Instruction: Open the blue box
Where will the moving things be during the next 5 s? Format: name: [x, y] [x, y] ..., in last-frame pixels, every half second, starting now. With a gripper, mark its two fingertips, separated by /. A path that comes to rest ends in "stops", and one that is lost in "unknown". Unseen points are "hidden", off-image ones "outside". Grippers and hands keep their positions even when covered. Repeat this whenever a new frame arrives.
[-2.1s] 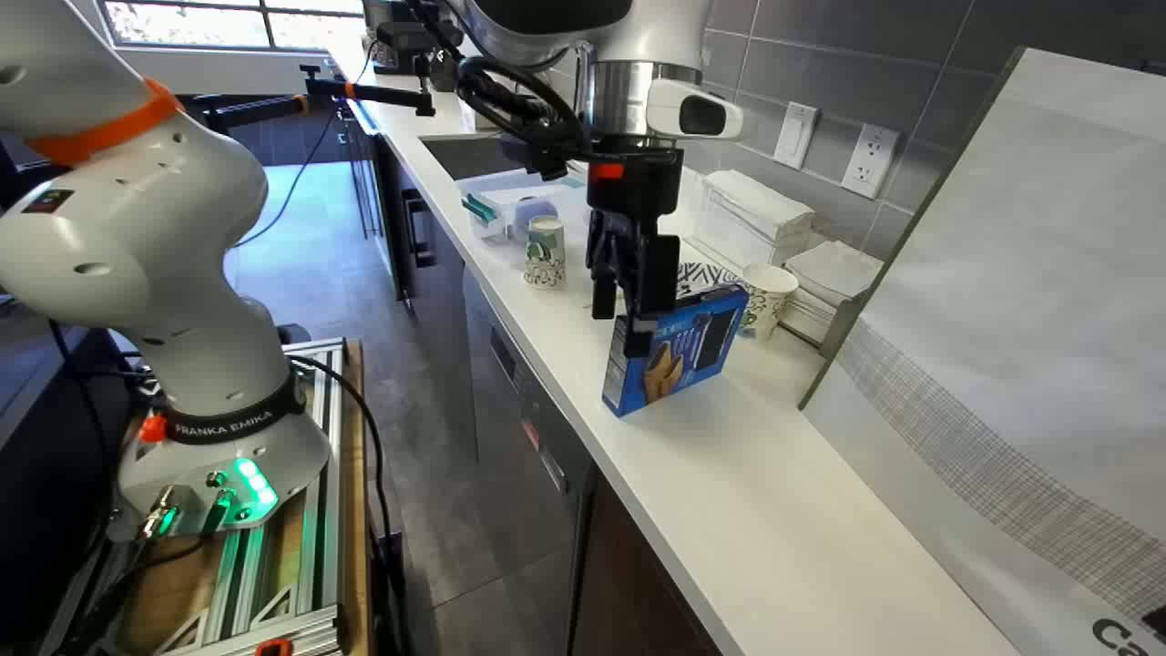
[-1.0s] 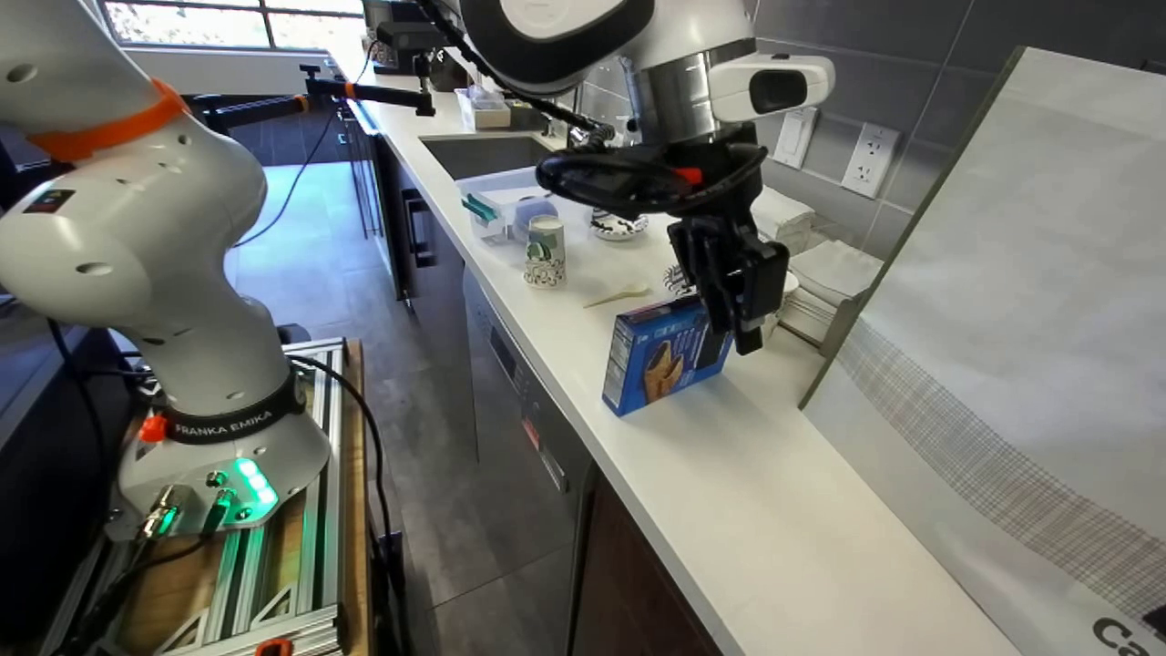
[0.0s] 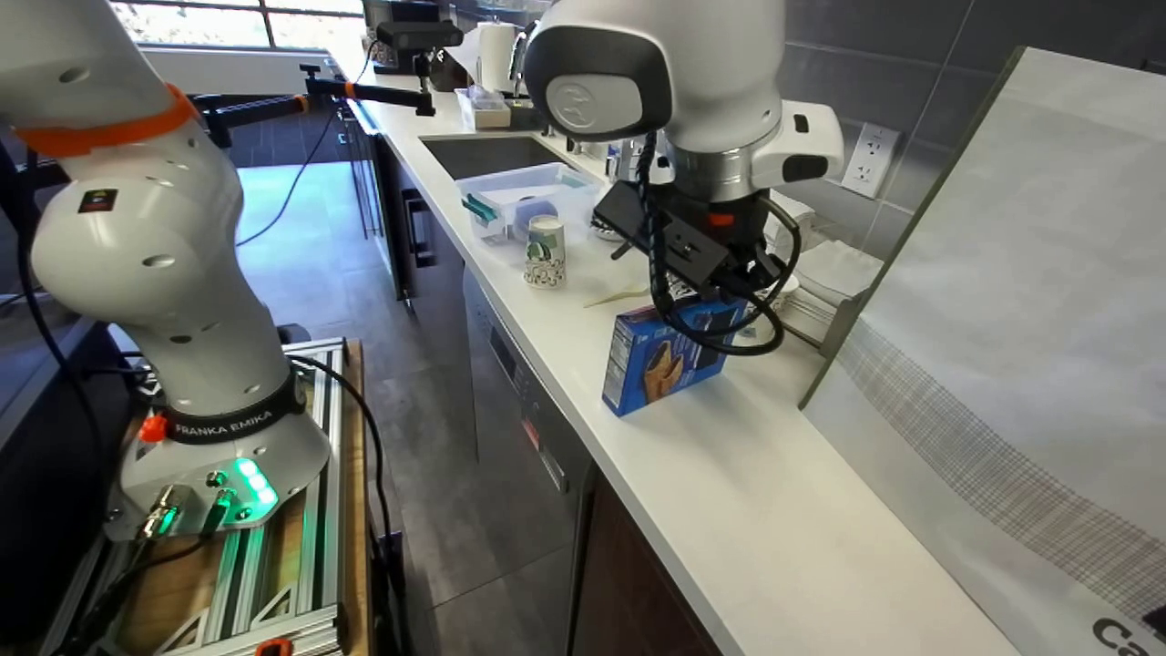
gripper: [730, 300]/[730, 300] [712, 302]/[712, 302] [713, 307]/[713, 307] [701, 294]/[701, 293] [697, 299]/[697, 298] [702, 303]/[702, 302] [706, 303]/[706, 302] [702, 305]/[701, 305] [696, 300]/[695, 299] [677, 282]/[676, 281] [673, 282]/[673, 282]

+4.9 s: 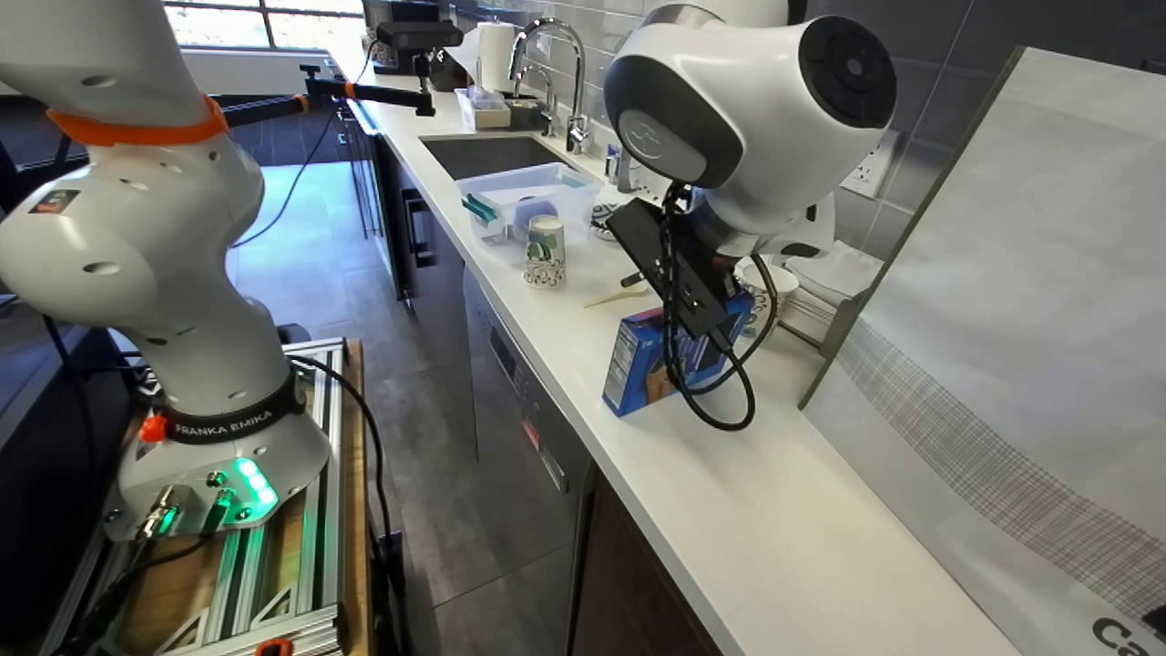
gripper: [673, 282]/[673, 282] [675, 281]/[675, 280] [694, 291]/[673, 267] [708, 310]/[664, 263] [727, 314]/[679, 272] [712, 301]/[667, 264] [697, 298]/[669, 273] [692, 294]/[673, 277] [678, 284]/[675, 281] [666, 285]/[666, 285] [665, 295]/[665, 295]

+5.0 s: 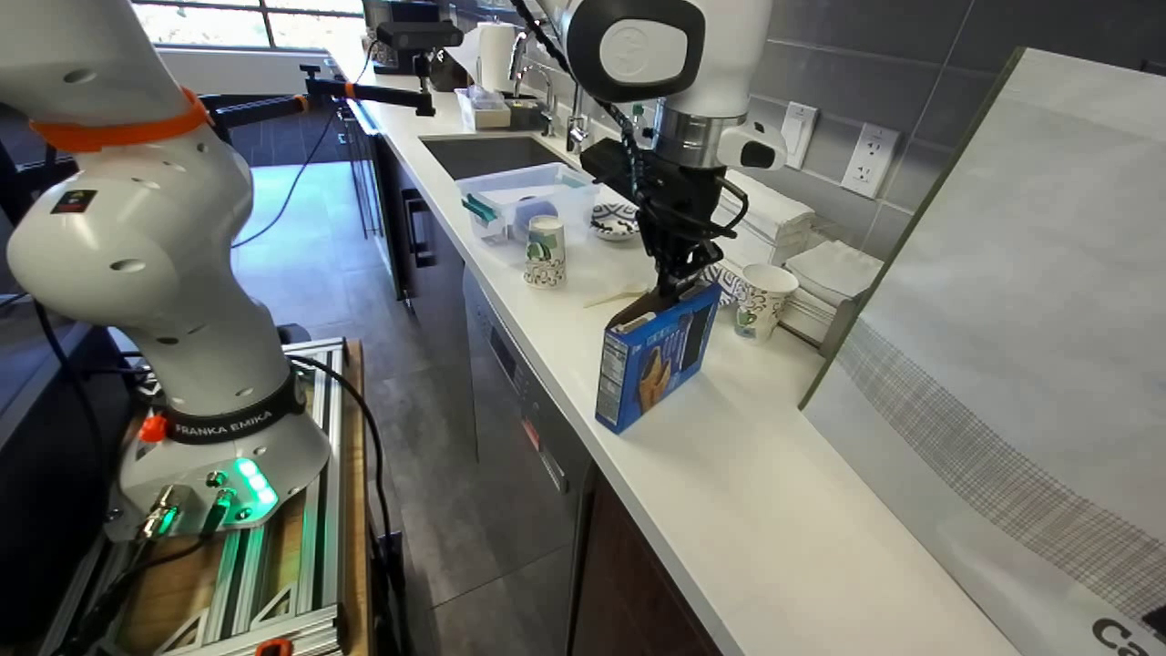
blue snack box: [658, 354] [655, 366] [660, 375] [684, 394] [715, 417] [745, 436] [770, 441] [783, 445] [781, 449] [776, 434] [753, 396]
gripper: [665, 295]/[665, 295] [665, 304]/[664, 304] [679, 308]/[679, 308] [706, 322]/[706, 322] [741, 346]/[740, 346] [768, 372]/[767, 372] [785, 371]/[785, 371] [775, 361]/[775, 361] [747, 380]/[747, 380] [751, 365]/[750, 365] [762, 325]/[761, 325]

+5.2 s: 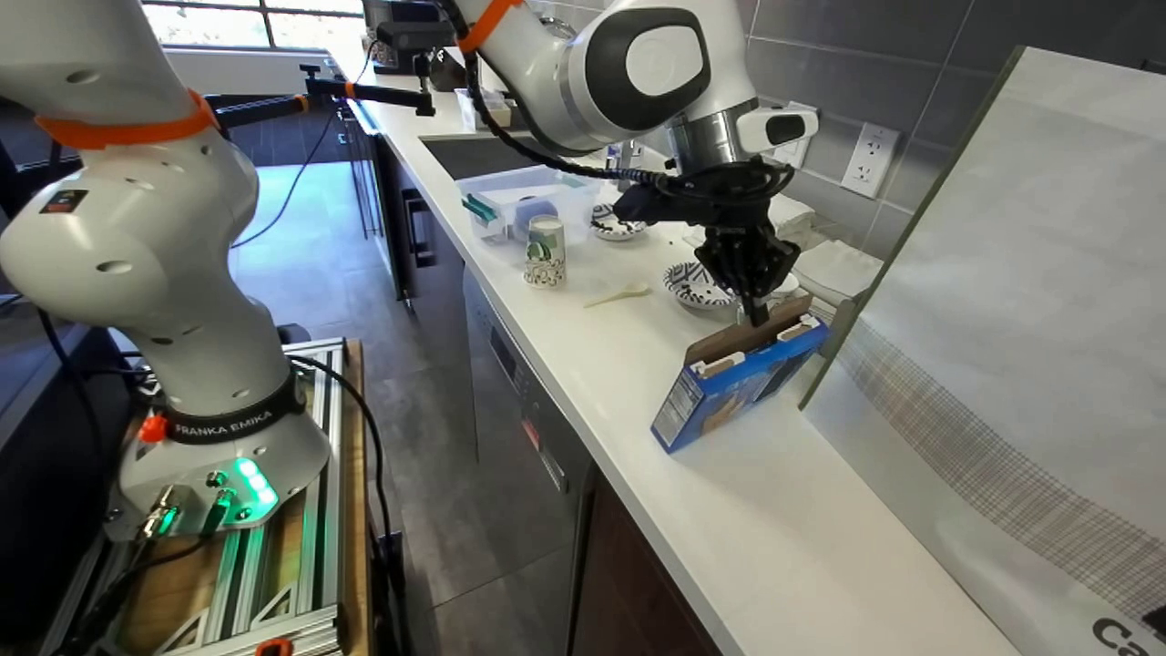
blue snack box: [740, 379] [738, 390] [737, 401] [733, 414] [721, 430] [714, 432] [707, 433] [703, 434] [701, 436] [704, 433] [713, 426]
gripper: [759, 323]/[759, 323] [756, 342]/[755, 342] [761, 351]/[760, 351] [762, 373]/[762, 373] [750, 411]/[749, 411] [731, 435]/[730, 435] [725, 442]/[724, 441] [722, 446]/[721, 445] [723, 454]/[722, 454] [724, 455]/[723, 455] [743, 423]/[742, 423]

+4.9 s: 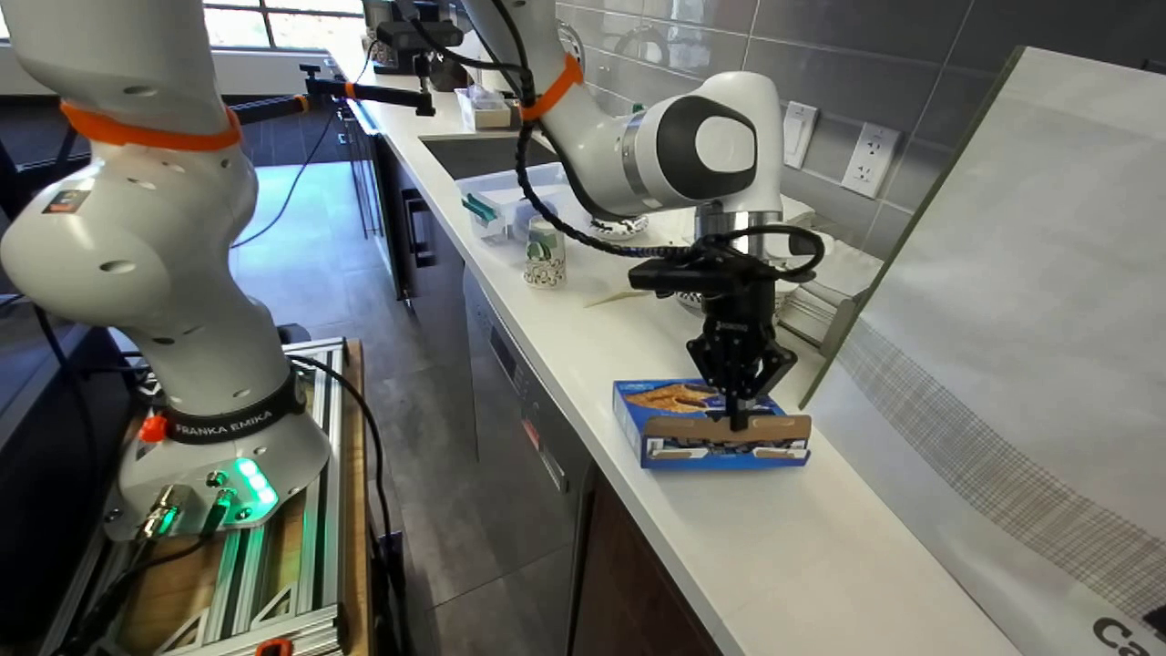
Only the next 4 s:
blue snack box: [711, 428] [725, 415] [738, 402] [738, 393] stops
gripper: [738, 429]/[738, 429] [766, 384]/[765, 384] [766, 354]/[765, 354] [761, 339]/[760, 338] [755, 329]/[753, 329] [766, 326]/[731, 315] [789, 288]/[725, 272] [774, 215]/[717, 195] [728, 211]/[681, 180]

